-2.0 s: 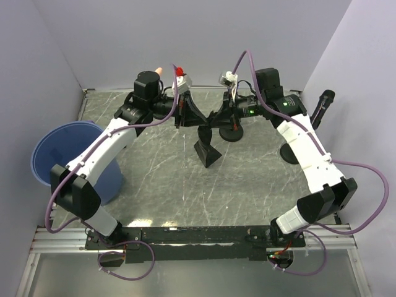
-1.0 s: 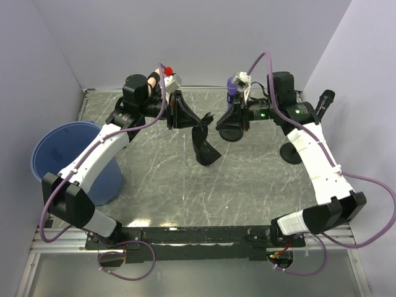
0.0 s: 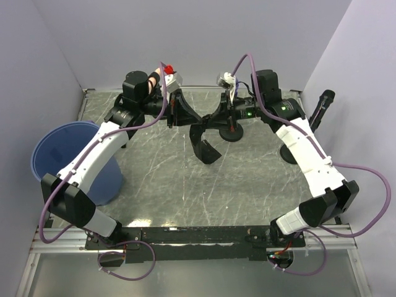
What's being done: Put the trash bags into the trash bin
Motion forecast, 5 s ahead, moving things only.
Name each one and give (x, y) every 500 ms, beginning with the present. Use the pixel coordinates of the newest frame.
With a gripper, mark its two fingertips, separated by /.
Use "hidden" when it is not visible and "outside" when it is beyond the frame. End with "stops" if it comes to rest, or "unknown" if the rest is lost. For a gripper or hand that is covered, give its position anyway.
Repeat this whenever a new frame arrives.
robot's left gripper: (202, 120)/(202, 120) (197, 118)/(197, 118) (208, 117)/(208, 121) (210, 120)/(210, 122) (207, 122)/(207, 122) (203, 116)/(203, 121) (211, 114)/(209, 125) (213, 118)/(212, 127) (214, 123)/(214, 123) (211, 122)/(211, 122) (214, 118)/(212, 127)
robot's right gripper: (205, 126)/(205, 126) (212, 124)/(212, 124) (206, 128)/(206, 128) (205, 127)/(205, 127) (206, 129)/(206, 129) (211, 135)/(211, 135) (210, 135)/(210, 135) (209, 133)/(209, 133) (208, 131)/(208, 131) (210, 130)/(210, 130) (211, 131)/(211, 131)

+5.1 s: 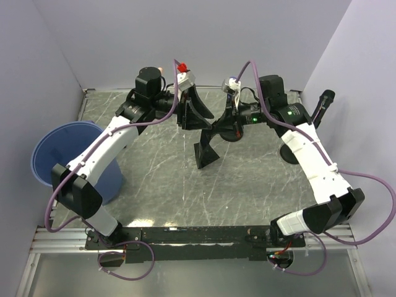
black trash bag: (206, 148) (206, 148) (207, 148) (206, 148) (206, 148) (207, 150) (207, 151) (207, 148) (207, 145) (208, 142) (207, 141)
robot's left gripper: (214, 118)/(213, 127) (216, 122)/(216, 123) (214, 121)/(214, 121) (213, 122)/(213, 122) (213, 122)/(213, 122) (205, 118)/(205, 118) (217, 119)/(216, 128) (218, 121)/(218, 125) (212, 119)/(212, 119) (203, 116)/(203, 116) (201, 114)/(201, 114)
robot's right gripper: (211, 131)/(211, 131) (210, 131)/(210, 131) (219, 134)/(220, 129) (218, 128)/(220, 120) (213, 122)/(213, 121) (218, 128)/(218, 128) (218, 127)/(218, 127) (216, 123)/(216, 123) (220, 119)/(220, 119) (225, 114)/(225, 114) (233, 112)/(233, 112)

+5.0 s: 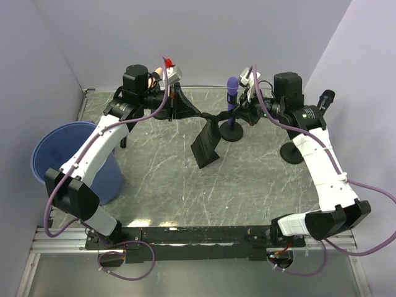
black trash bag: (207, 140) (209, 135) (201, 142) (203, 145) (204, 143) (200, 146) (203, 140) (207, 135) (207, 134) (204, 137) (201, 137)
robot's left gripper: (200, 114)/(200, 114) (194, 111)/(194, 111) (194, 108)/(194, 108) (199, 115)/(199, 115) (197, 117)/(197, 117) (192, 118)/(192, 118) (182, 131)/(182, 131) (181, 137)/(181, 138) (182, 107)/(188, 125) (197, 121)/(197, 121) (196, 119)/(196, 119)
robot's right gripper: (233, 112)/(233, 112) (241, 114)/(241, 114) (232, 132)/(238, 118) (205, 124)/(210, 105) (202, 129)/(203, 111) (207, 127)/(207, 127) (232, 125)/(232, 125) (234, 110)/(234, 110) (219, 106)/(219, 106) (197, 95)/(200, 90) (207, 111)/(213, 97)

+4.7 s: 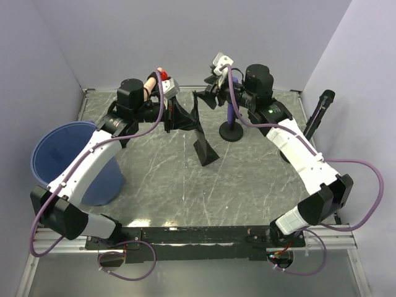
robot's left gripper: (197, 121)/(197, 121) (197, 118)/(197, 118) (196, 118)/(196, 118) (195, 116)/(195, 116) (188, 112)/(188, 112) (189, 119)/(189, 119) (188, 117)/(189, 121) (186, 115)/(187, 120) (194, 113)/(193, 124) (193, 118)/(193, 118) (191, 118)/(191, 118)
robot's right gripper: (196, 93)/(205, 80) (203, 124)/(208, 108) (195, 129)/(198, 116) (195, 121)/(195, 121) (208, 125)/(208, 125) (196, 124)/(199, 110) (189, 118)/(189, 118) (195, 117)/(195, 117) (192, 116)/(192, 116) (198, 112)/(198, 112) (202, 115)/(205, 106)

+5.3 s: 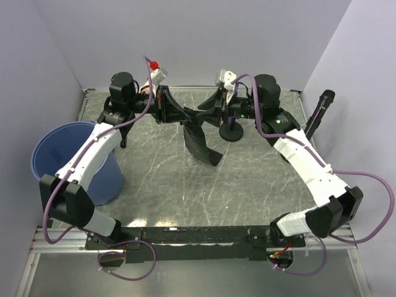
black trash bag: (199, 139) (199, 140) (196, 136) (196, 136) (196, 135) (200, 132) (202, 133) (200, 134) (198, 131) stops
robot's left gripper: (191, 118)/(191, 118) (190, 117)/(190, 117) (186, 116)/(186, 116) (186, 115)/(186, 116) (185, 117)/(185, 117) (183, 116)/(183, 116) (184, 108)/(185, 115) (199, 112)/(198, 120) (197, 114)/(197, 114) (191, 109)/(191, 110) (191, 111)/(191, 111)
robot's right gripper: (195, 117)/(197, 108) (189, 111)/(189, 111) (197, 109)/(201, 101) (184, 115)/(185, 108) (186, 107)/(186, 107) (198, 97)/(198, 97) (199, 103)/(199, 103) (192, 106)/(192, 106) (196, 102)/(196, 102) (200, 110)/(203, 102) (194, 107)/(196, 98)

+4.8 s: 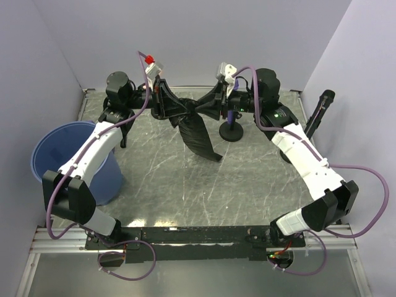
black trash bag: (196, 129) (196, 131) (198, 132) (201, 134) (199, 134) (193, 140) (193, 142) (191, 144) (191, 144) (194, 142) (197, 140)
robot's left gripper: (191, 110)/(191, 110) (191, 111)/(191, 112) (190, 112)/(190, 112) (189, 113)/(189, 113) (183, 110)/(183, 110) (185, 113)/(185, 113) (186, 114)/(186, 114) (185, 117)/(185, 117) (187, 117)/(187, 117) (186, 117)/(186, 117) (185, 121)/(185, 121)
robot's right gripper: (195, 109)/(197, 102) (191, 115)/(192, 105) (191, 112)/(191, 112) (201, 113)/(201, 113) (211, 112)/(216, 103) (194, 115)/(200, 104) (184, 116)/(185, 115) (201, 113)/(201, 113) (188, 115)/(192, 109) (187, 114)/(187, 114) (203, 111)/(203, 111)

